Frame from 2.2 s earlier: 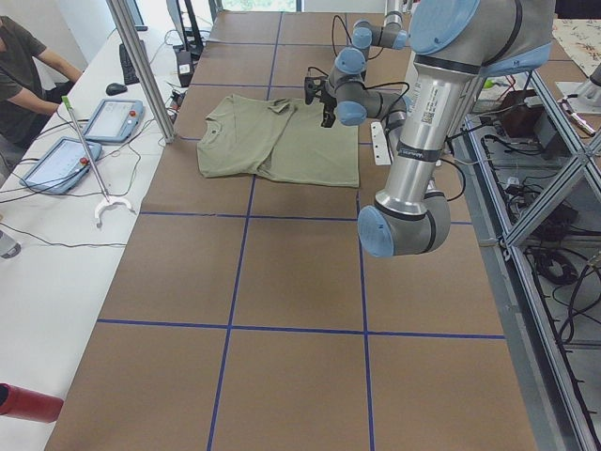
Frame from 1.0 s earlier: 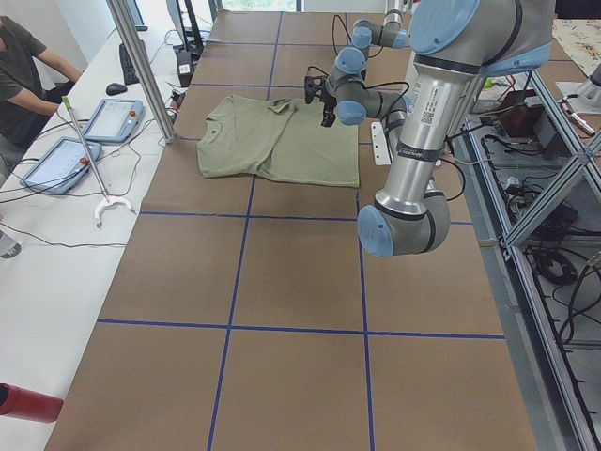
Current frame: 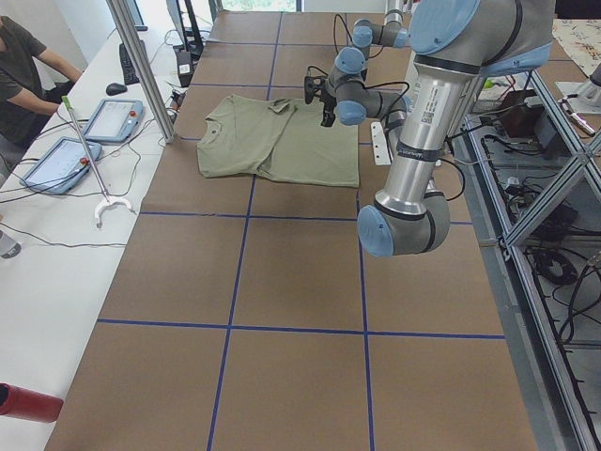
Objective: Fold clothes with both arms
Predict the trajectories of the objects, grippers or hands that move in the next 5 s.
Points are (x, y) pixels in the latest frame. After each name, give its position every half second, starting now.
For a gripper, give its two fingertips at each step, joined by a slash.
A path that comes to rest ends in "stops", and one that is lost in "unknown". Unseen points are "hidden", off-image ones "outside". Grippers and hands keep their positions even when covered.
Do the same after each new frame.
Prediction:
olive green shirt: (278, 140) (278, 140) (278, 140) (278, 140) (278, 140) (278, 140) (278, 140) (278, 139) (278, 137) (285, 133) (296, 132)
robot's left gripper: (322, 125)/(322, 103) (329, 134)/(327, 113) (355, 163)/(349, 144) (357, 182)/(351, 166) (355, 190)/(349, 176) (354, 190)/(349, 179) (354, 188)/(351, 180) (353, 183)/(352, 181) (355, 171)/(354, 171) (364, 154)/(364, 153) (383, 145)/(383, 144)
robot's right gripper: (354, 106)/(354, 105) (355, 100)/(355, 100) (353, 99)/(353, 98) (350, 98)/(350, 98) (349, 97)/(349, 97) (348, 97)/(348, 97) (347, 96)/(347, 96) (345, 94)/(345, 94) (347, 90)/(347, 90) (359, 83)/(359, 82) (372, 73)/(372, 72)

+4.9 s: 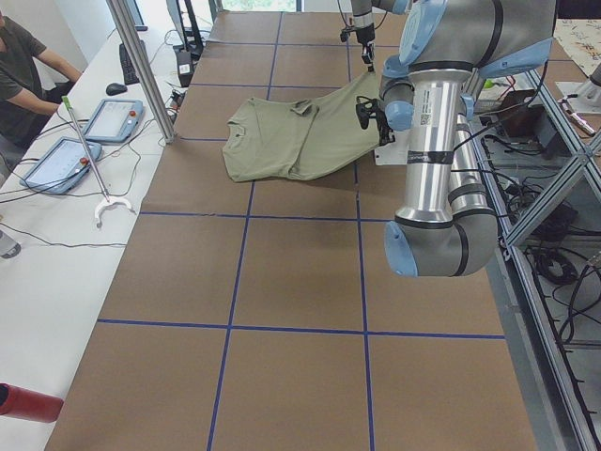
olive green shirt: (297, 132) (294, 134) (289, 136) (281, 135) (277, 135) (273, 136) (271, 137) stops
robot's left gripper: (381, 146)/(381, 145) (386, 140)/(385, 139) (350, 141)/(350, 140) (316, 140)/(316, 140) (294, 138)/(293, 137) (276, 138)/(276, 137) (257, 152)/(257, 151) (241, 162)/(241, 161) (236, 162)/(236, 161) (229, 164)/(229, 163) (230, 165)/(227, 156)
robot's right gripper: (371, 73)/(371, 73) (363, 71)/(364, 71) (336, 67)/(336, 67) (311, 63)/(312, 63) (289, 61)/(289, 61) (272, 61)/(272, 61) (263, 70)/(263, 70) (258, 78)/(258, 78) (252, 83)/(252, 83) (250, 84)/(250, 84) (246, 86)/(252, 83)

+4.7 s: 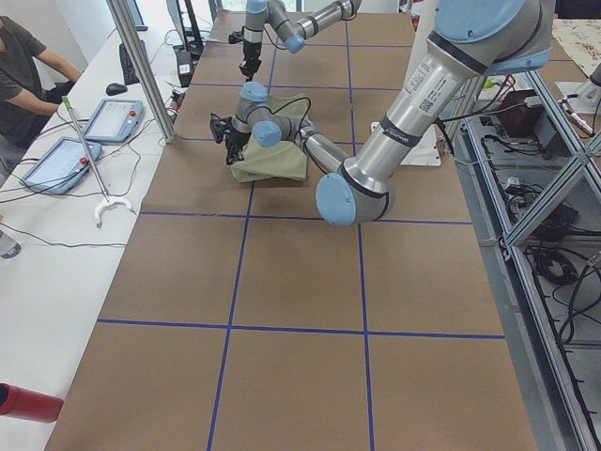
olive green shirt: (268, 139) (268, 140) (268, 141) (269, 141) (269, 141) (269, 141) (277, 136) (293, 127) (306, 120) (314, 117) (316, 116)
robot's left gripper: (229, 164)/(228, 163) (231, 164)/(227, 150) (237, 154)/(232, 134) (239, 151)/(234, 131) (239, 152)/(234, 132) (240, 154)/(235, 134) (241, 153)/(236, 134) (242, 153)/(237, 133) (243, 155)/(238, 136) (247, 154)/(242, 134) (274, 150)/(269, 131)
robot's right gripper: (249, 85)/(250, 84) (247, 86)/(254, 82) (270, 87)/(278, 81) (295, 98)/(301, 91) (299, 105)/(303, 99) (299, 97)/(299, 97) (307, 92)/(307, 91) (331, 88)/(331, 88) (360, 85)/(360, 85) (370, 84)/(370, 81) (350, 78)/(352, 71)

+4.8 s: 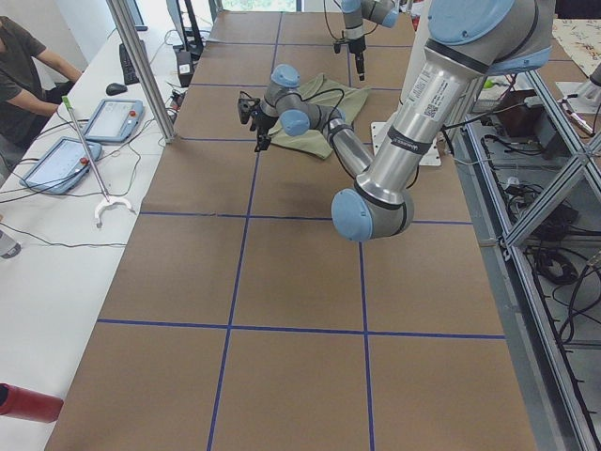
olive green shirt: (316, 116) (316, 116) (316, 116) (316, 116) (316, 116) (312, 119) (307, 123) (298, 130) (285, 135) (280, 136) (274, 137)
robot's left gripper: (258, 151)/(254, 132) (304, 150)/(296, 132) (326, 157)/(315, 141) (327, 160)/(317, 146) (323, 156)/(320, 152) (314, 153)/(314, 153) (286, 158)/(286, 157) (258, 161)/(257, 160) (231, 157)/(231, 156) (216, 142)/(216, 142) (207, 142)/(206, 138)
robot's right gripper: (361, 81)/(362, 75) (332, 69)/(335, 64) (322, 63)/(326, 60) (320, 64)/(324, 60) (319, 63)/(324, 59) (318, 62)/(323, 58) (315, 59)/(319, 56) stops

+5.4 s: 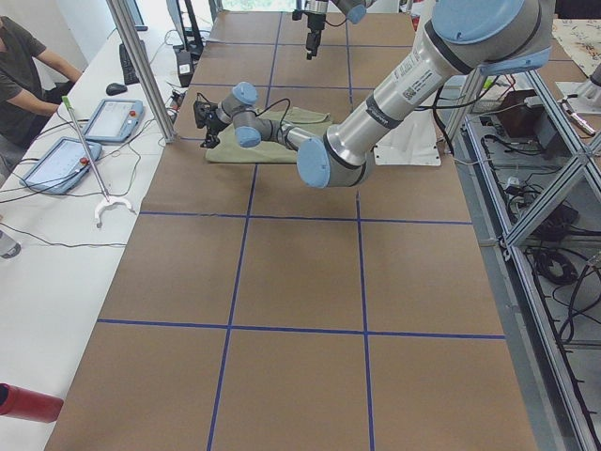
robot's left gripper: (202, 147)/(200, 131) (219, 156)/(217, 136) (246, 152)/(244, 131) (252, 152)/(250, 131) stops
robot's right gripper: (309, 61)/(314, 58) (309, 73)/(312, 67) (312, 97)/(313, 86) (316, 115)/(316, 102) (323, 121)/(321, 108) (325, 124)/(322, 110) (325, 123)/(323, 109) (320, 114)/(318, 100) (316, 100)/(314, 87) (299, 105)/(296, 92) (290, 116)/(287, 102)

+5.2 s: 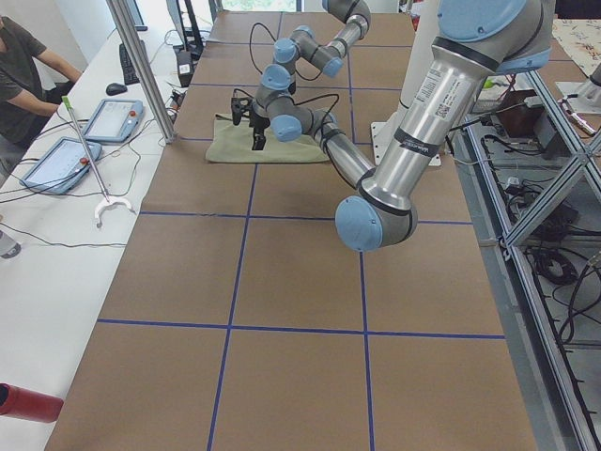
robot's left gripper: (254, 150)/(252, 128) (254, 149)/(252, 128) (254, 149)/(252, 127) (254, 147)/(252, 126) (255, 145)/(253, 124) (258, 142)/(255, 120) (259, 137)/(257, 115) (259, 131)/(258, 108) (259, 129)/(258, 106) (260, 125)/(259, 102) (261, 122)/(260, 99)
robot's right gripper: (290, 119)/(287, 105) (296, 121)/(292, 107) (298, 121)/(294, 107) (299, 120)/(296, 106) (297, 107)/(293, 94) (292, 98)/(288, 85) (279, 106)/(275, 93) (267, 117)/(264, 104) (262, 118)/(259, 104) (260, 115)/(258, 101) (257, 108)/(255, 94)

